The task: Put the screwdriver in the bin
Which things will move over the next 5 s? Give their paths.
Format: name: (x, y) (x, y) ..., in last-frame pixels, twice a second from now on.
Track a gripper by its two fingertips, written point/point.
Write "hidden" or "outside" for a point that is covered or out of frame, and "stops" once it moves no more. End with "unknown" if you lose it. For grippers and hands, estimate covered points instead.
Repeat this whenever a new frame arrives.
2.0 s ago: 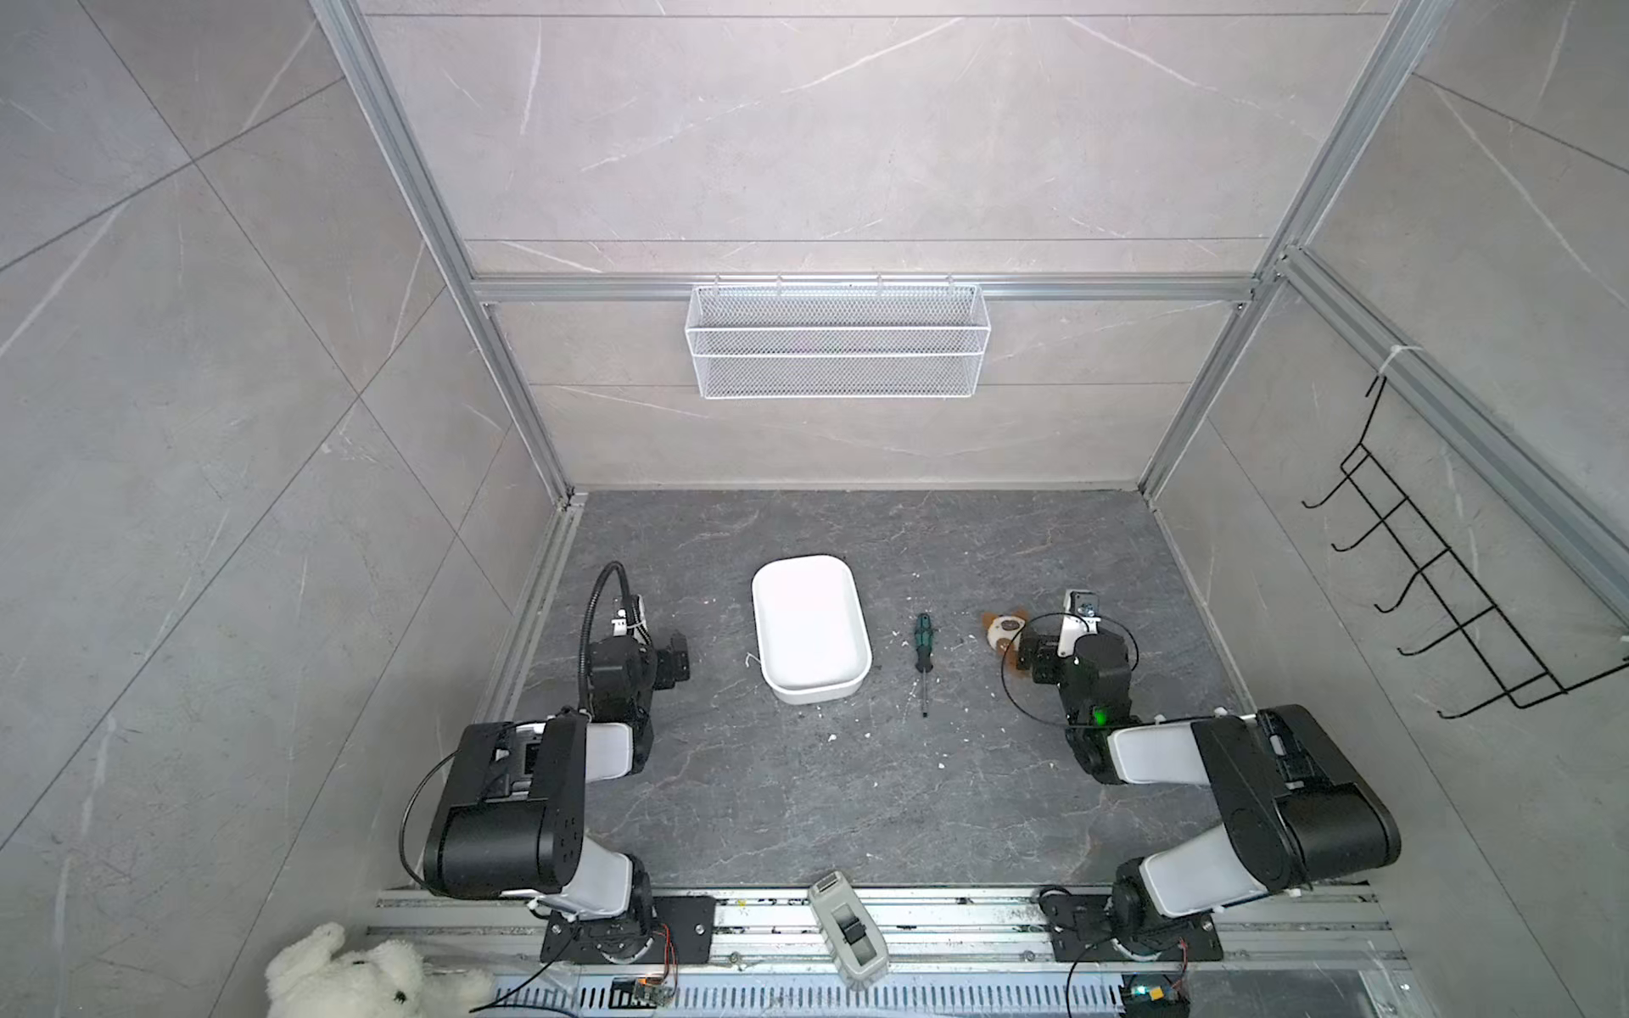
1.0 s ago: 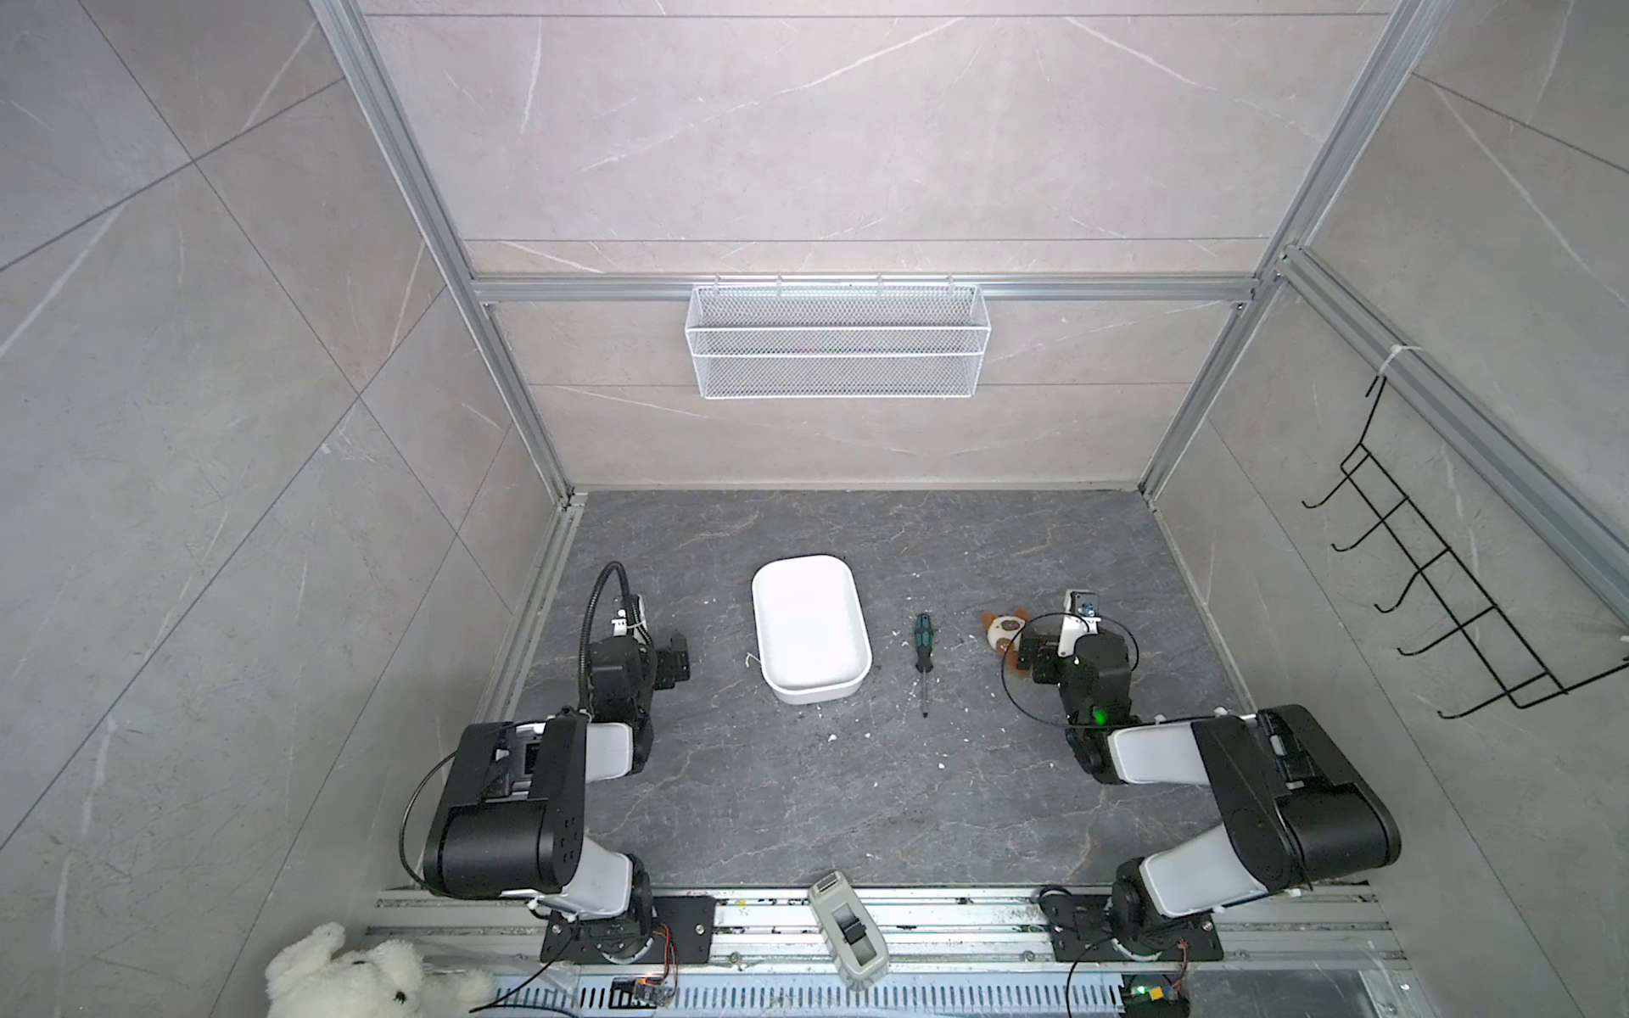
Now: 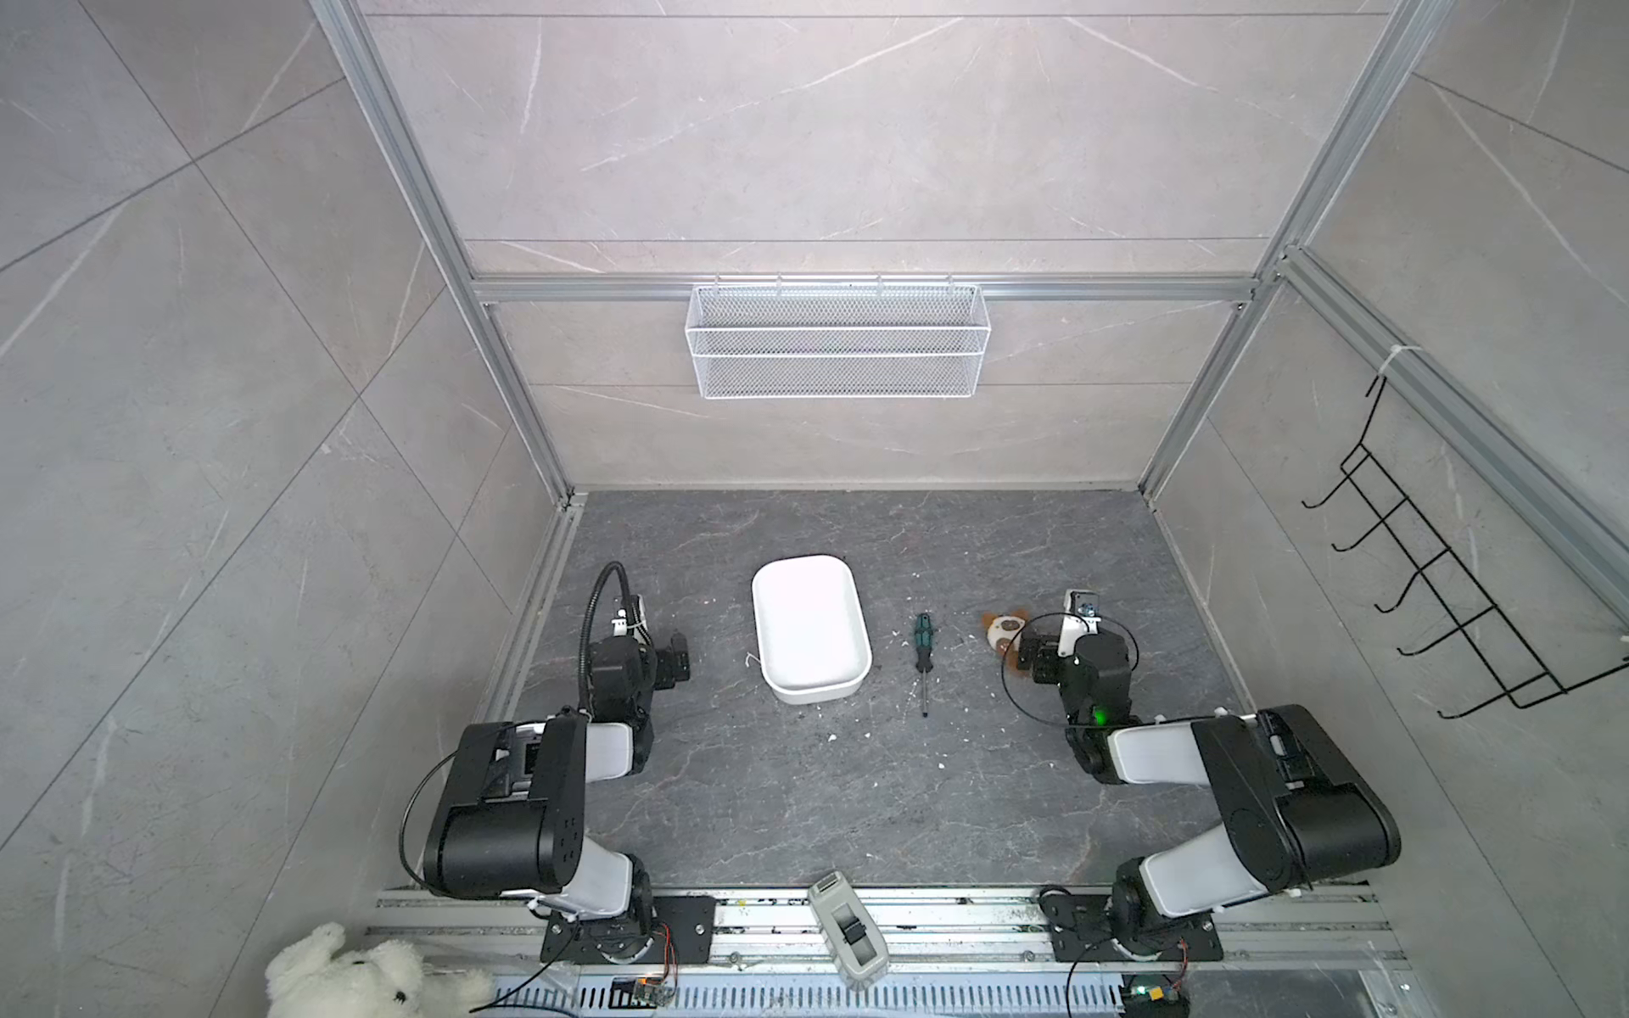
green-handled screwdriver: (924, 657) (924, 657) (924, 657) (924, 657) (924, 657) (924, 657) (924, 657) (924, 657) (924, 657) (921, 652) (885, 637)
left gripper: (621, 606)/(639, 603) (621, 606)/(639, 603) (593, 560)/(611, 557) (608, 613)/(626, 611) (610, 613)/(628, 611) (611, 613)/(629, 611) (605, 618)/(622, 614) (590, 630)/(605, 622) (581, 641)/(595, 632) stops
right gripper: (1067, 598)/(1084, 598) (1067, 598)/(1084, 598) (1095, 552)/(1112, 552) (1146, 550)/(1164, 560) (1075, 559)/(1098, 562) (960, 579)/(991, 576) (916, 618)/(949, 615) (910, 630)/(940, 627) (913, 633)/(935, 631) (913, 629)/(928, 629) (877, 614)/(892, 614)

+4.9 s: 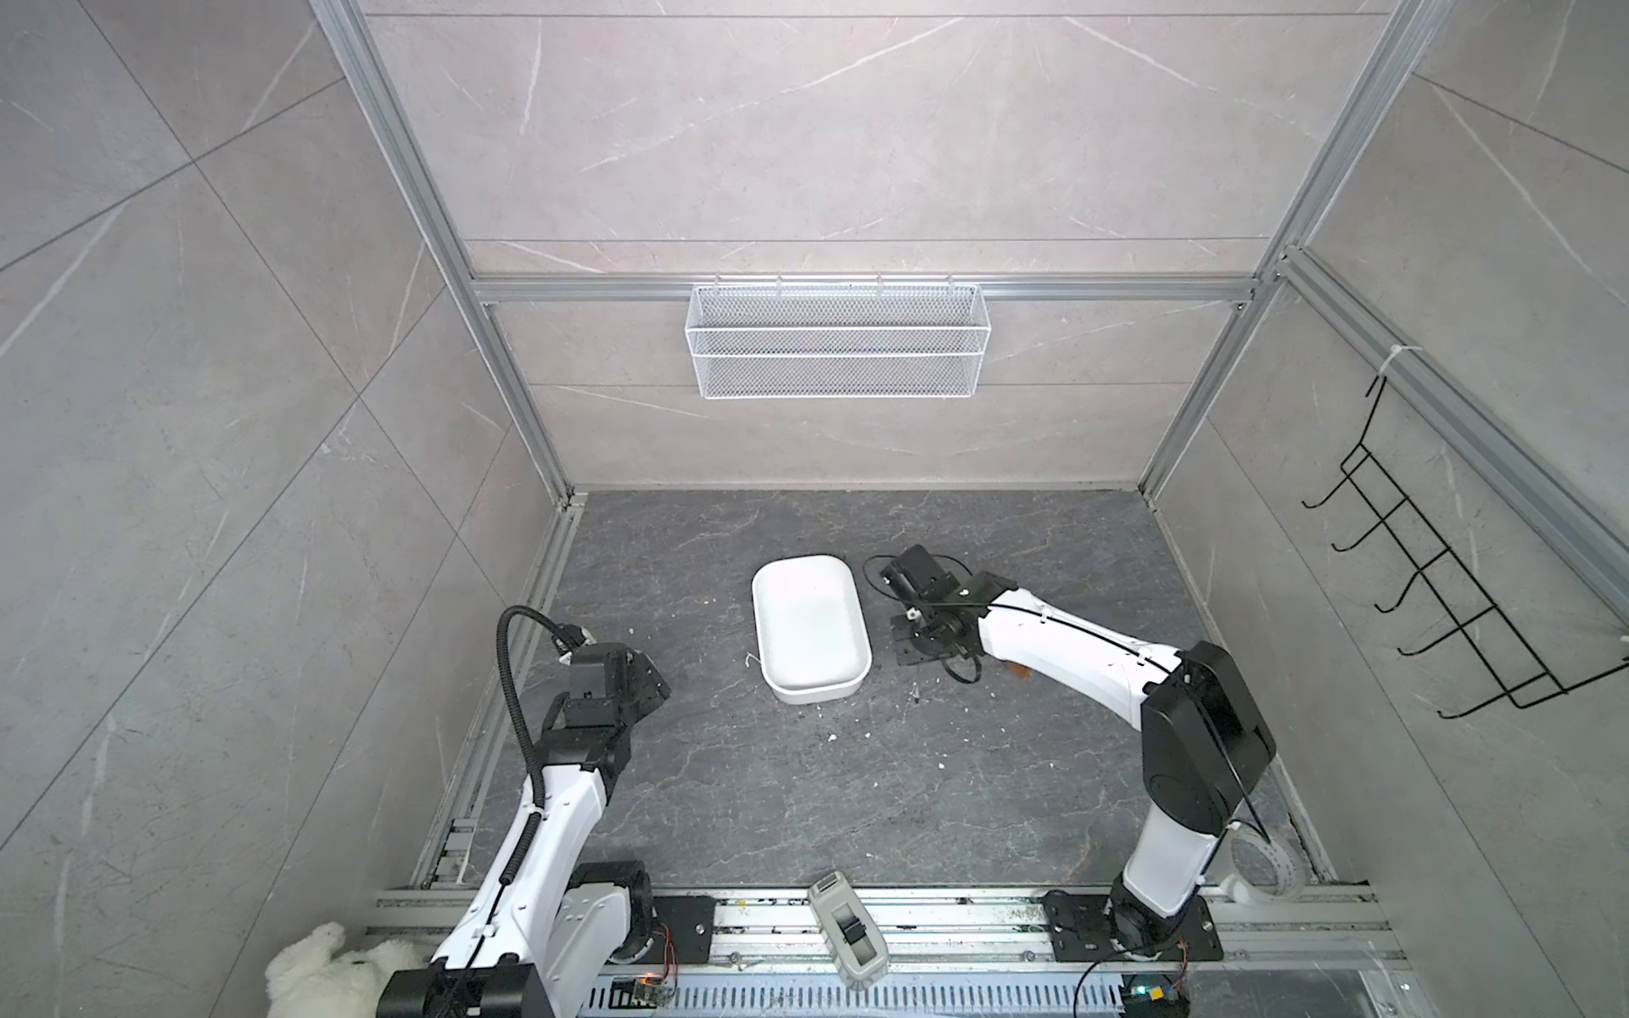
green-handled screwdriver: (914, 641) (804, 626) (785, 632) (788, 656) (789, 658) (789, 651) (785, 639) stops
left gripper: (575, 652)/(588, 641) (575, 652)/(588, 641) (575, 652)/(588, 641) (575, 652)/(588, 641) (575, 652)/(588, 641) (575, 652)/(588, 641) (575, 652)/(588, 641) (575, 652)/(588, 641) (578, 647)/(591, 637) (585, 633)/(600, 624) (606, 610)/(623, 604)
right gripper: (906, 618)/(921, 618) (797, 603)/(812, 603) (775, 610)/(791, 610) (771, 633)/(786, 629) (771, 639)/(786, 632) (769, 633)/(785, 625) (761, 623)/(788, 611) (818, 590)/(848, 581) (928, 583)/(956, 578) (1049, 589)/(1071, 588) (1067, 598)/(1085, 598)

